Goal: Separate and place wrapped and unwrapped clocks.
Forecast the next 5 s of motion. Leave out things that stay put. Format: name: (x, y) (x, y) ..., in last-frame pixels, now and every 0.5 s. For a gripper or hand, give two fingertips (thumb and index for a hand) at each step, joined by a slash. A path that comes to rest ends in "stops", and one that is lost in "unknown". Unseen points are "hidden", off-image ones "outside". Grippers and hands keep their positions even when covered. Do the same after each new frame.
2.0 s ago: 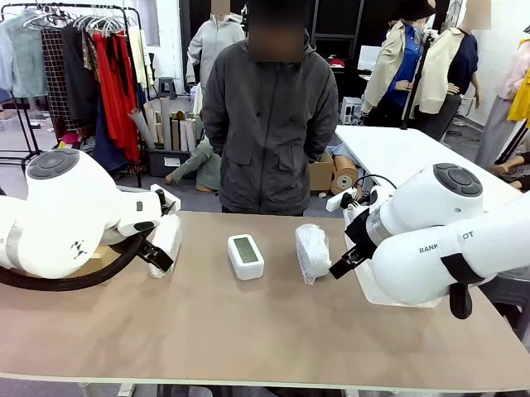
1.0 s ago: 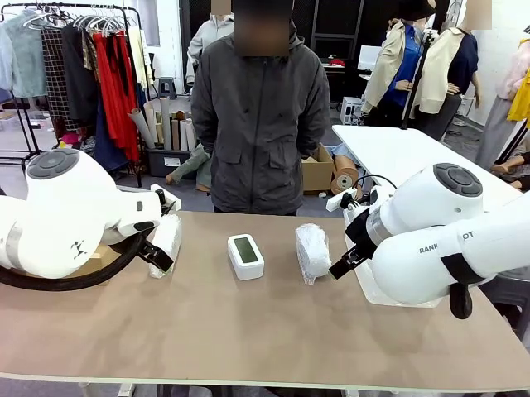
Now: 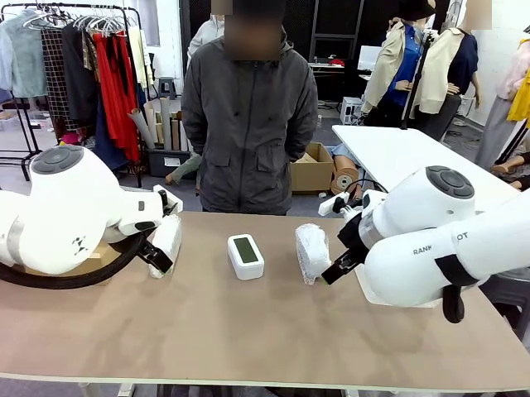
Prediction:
robot's left gripper: (167, 271)/(141, 252) (175, 253)/(157, 234) (157, 231)/(156, 209) (150, 218)/(156, 193) (150, 221)/(156, 196) (134, 197)/(143, 175) (122, 179)/(134, 157) (118, 170)/(131, 150) (117, 163)/(130, 142) stops
robot's right gripper: (349, 263)/(324, 281) (317, 264)/(295, 281) (314, 231)/(306, 245) (317, 213)/(322, 231) (317, 218)/(322, 236) (316, 179)/(330, 201) (340, 150)/(352, 171) (367, 134)/(376, 154) (373, 132)/(381, 152) stops

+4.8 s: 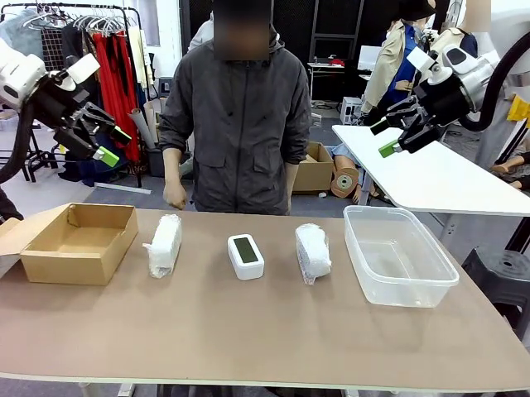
hand on the left: (185, 204)/(181, 208) (189, 182)/(178, 189) (195, 185)/(175, 196) (197, 183)/(178, 195) (199, 182)/(180, 192) (199, 181)/(180, 192) (200, 179)/(181, 191) (201, 178)/(181, 191) (202, 178)/(182, 191) (204, 179)/(182, 191) (203, 183)/(183, 194)
robot's left gripper: (116, 162)/(129, 142) (116, 162)/(129, 142) (116, 162)/(129, 142) (116, 162)/(129, 142) (115, 164)/(127, 144) (121, 168)/(115, 152) (154, 193)/(136, 180) (151, 190)/(133, 177) (170, 206)/(139, 197) (179, 227)/(147, 221) (185, 233)/(154, 229)

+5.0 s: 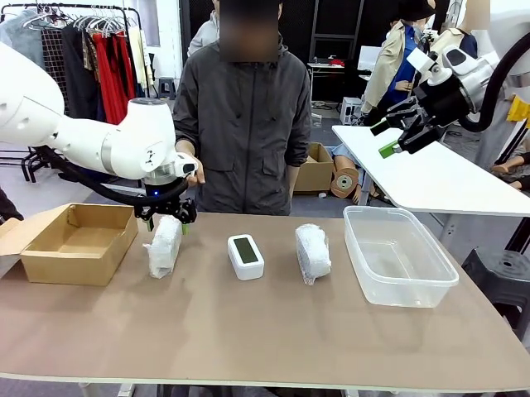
bubble-wrapped white clock: (165, 246) (165, 246) (165, 246) (163, 246) (156, 222) (147, 192) (142, 169) (139, 152) stops
hand on the left: (203, 183)/(183, 194) (202, 182)/(183, 193) (203, 182)/(183, 193) (204, 183)/(184, 193) (200, 187)/(186, 196) (195, 192)/(188, 198) outside outside outside outside outside
robot's left gripper: (185, 233)/(154, 229) (185, 234)/(154, 231) (184, 240)/(152, 236) (178, 249)/(156, 247) (170, 240)/(153, 238) (163, 205)/(145, 203) (154, 156)/(134, 154) (153, 144)/(133, 142) stops

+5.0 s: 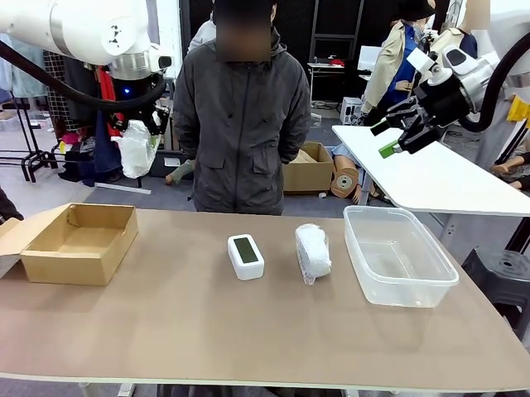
bubble-wrapped white clock: (138, 148) (106, 137) (80, 155) (66, 195) (66, 209) (68, 218) (68, 224) (67, 229) (67, 233) (69, 236) (70, 239)
robot's left gripper: (153, 145)/(133, 143) (125, 129)/(105, 123) (77, 152)/(56, 144) (76, 199)/(57, 191) (82, 211)/(63, 205) (83, 217)/(65, 210) (81, 231)/(63, 226) (79, 233)/(61, 229) (79, 235)/(60, 232) (82, 238)/(64, 234) (83, 241)/(63, 237)

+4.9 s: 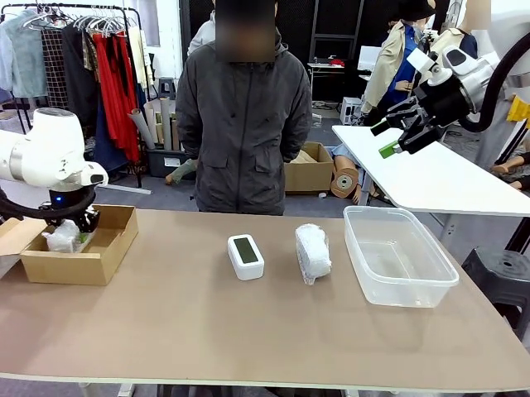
robot's left gripper: (82, 241)/(64, 238) (87, 236)/(55, 229) (86, 222)/(53, 215) (86, 222)/(52, 215) (88, 223)/(56, 215) (109, 206)/(88, 198) (112, 177)/(110, 167) (113, 156)/(122, 143) (109, 149)/(122, 131) stops

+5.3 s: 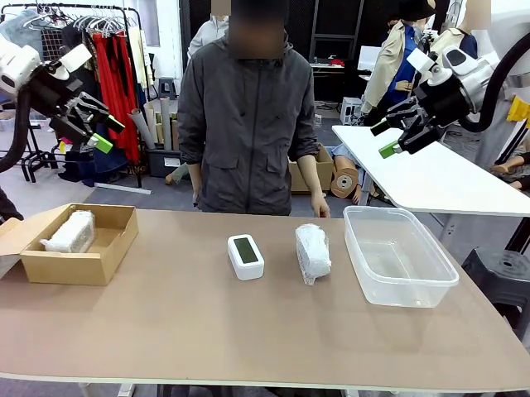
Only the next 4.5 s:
hand on the left: (200, 202)/(195, 206) (198, 203)/(194, 208) (196, 205)/(192, 209) (195, 207)/(190, 211) (201, 204)/(197, 209) (208, 201)/(204, 206) (211, 202)/(207, 207) (214, 202)/(211, 207) stops
hand on the right: (317, 216)/(324, 219) (307, 205)/(316, 214) (297, 195)/(308, 209) (287, 184)/(301, 204) (290, 184)/(302, 204) (293, 183)/(304, 204) (290, 182)/(301, 205) (288, 181)/(299, 204) (290, 180)/(301, 203) (293, 180)/(303, 203)
robot's left gripper: (110, 149)/(123, 130) (110, 149)/(123, 130) (110, 149)/(123, 130) (109, 150)/(121, 132) (144, 154)/(150, 139) (193, 171)/(187, 155) (219, 179)/(212, 162) (218, 179)/(211, 163) (251, 191)/(232, 178) (297, 208)/(269, 202)

